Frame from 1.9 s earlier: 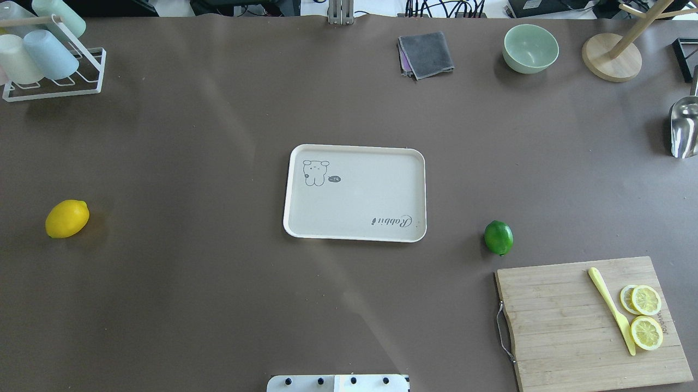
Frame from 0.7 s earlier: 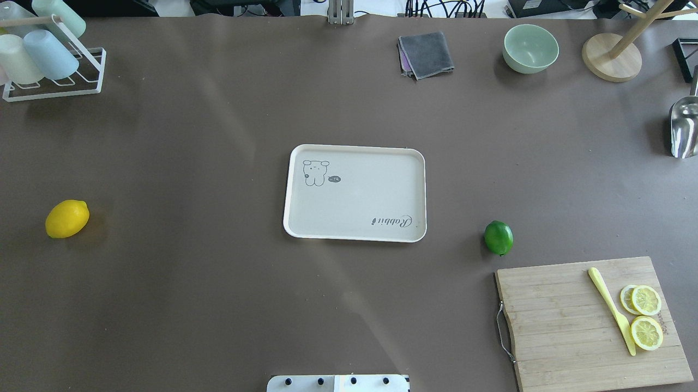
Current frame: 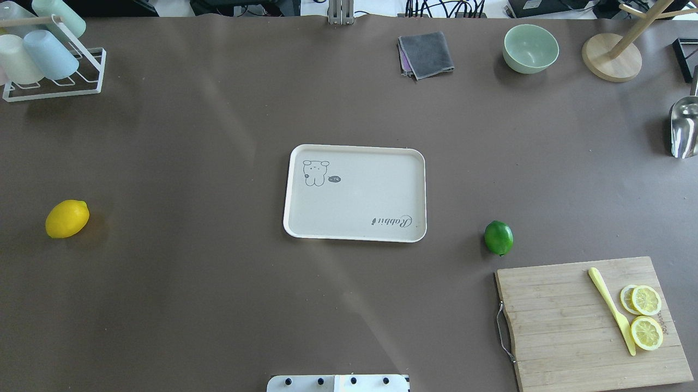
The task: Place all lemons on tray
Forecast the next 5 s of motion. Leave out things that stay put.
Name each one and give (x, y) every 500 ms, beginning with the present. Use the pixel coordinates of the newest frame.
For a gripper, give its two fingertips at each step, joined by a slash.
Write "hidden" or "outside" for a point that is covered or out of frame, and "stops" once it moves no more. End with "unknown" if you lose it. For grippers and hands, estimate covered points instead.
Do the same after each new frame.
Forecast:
robot's left gripper: outside outside outside outside outside outside outside/(23, 162) (45, 171)/(73, 193) (59, 183)/(86, 205) (54, 189)/(80, 211) (55, 199)/(79, 219)
robot's right gripper: outside outside outside outside (685, 132)/outside (681, 138)/outside (666, 139)/outside (652, 140)/(690, 142) (629, 144)/(667, 147) (614, 150)/(651, 153) (608, 152)/(645, 154)

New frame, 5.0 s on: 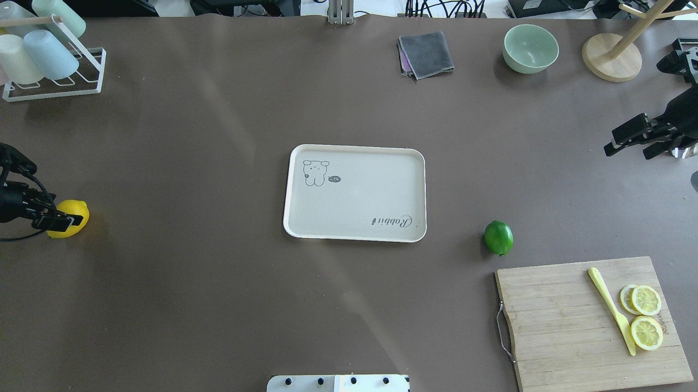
yellow lemon: (68, 219) (73, 224) (78, 216) (131, 192) (199, 164) (253, 148) (269, 161) (285, 175) (302, 186) (313, 196) (318, 199)
green lime: (498, 237) (498, 237) (498, 237) (498, 237) (498, 237) (499, 238) (502, 239) (504, 239) (495, 226) (470, 210) (410, 185)
robot's left gripper: (55, 199)/(79, 219) (68, 210)/(84, 226) (83, 188)/(100, 199) (123, 143)/(145, 148) (196, 125)/(222, 127) (242, 135)/(270, 136) (256, 145)/(284, 146) (273, 165)/(300, 167) (291, 181)/(319, 182) (303, 185)/(338, 186) (293, 163)/(332, 163)
robot's right gripper: (608, 152)/(645, 154) (606, 152)/(643, 154) (586, 154)/(623, 153) (528, 172)/(564, 169) (485, 207)/(522, 202) (476, 230)/(513, 223) (484, 237)/(518, 230) (489, 238)/(511, 234) (478, 224)/(500, 221) (440, 198)/(462, 196) (388, 177)/(411, 177)

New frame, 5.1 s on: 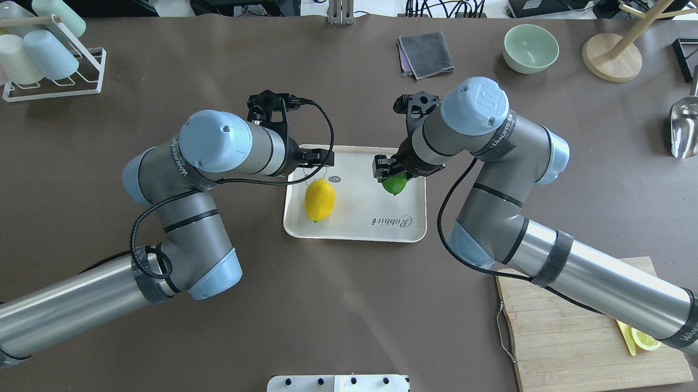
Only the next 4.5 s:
green lime: (394, 179) (381, 187) stops
robot's left gripper: (285, 157)/(323, 158) (238, 123)/(278, 122) (164, 79)/(203, 95) (60, 75)/(102, 93) outside/(18, 121) outside outside stops
robot's right gripper: (379, 177)/(402, 177) (364, 188)/(396, 186) (383, 148)/(422, 150) (473, 101)/(511, 97) (582, 93)/(618, 87) (696, 101)/outside outside outside stops

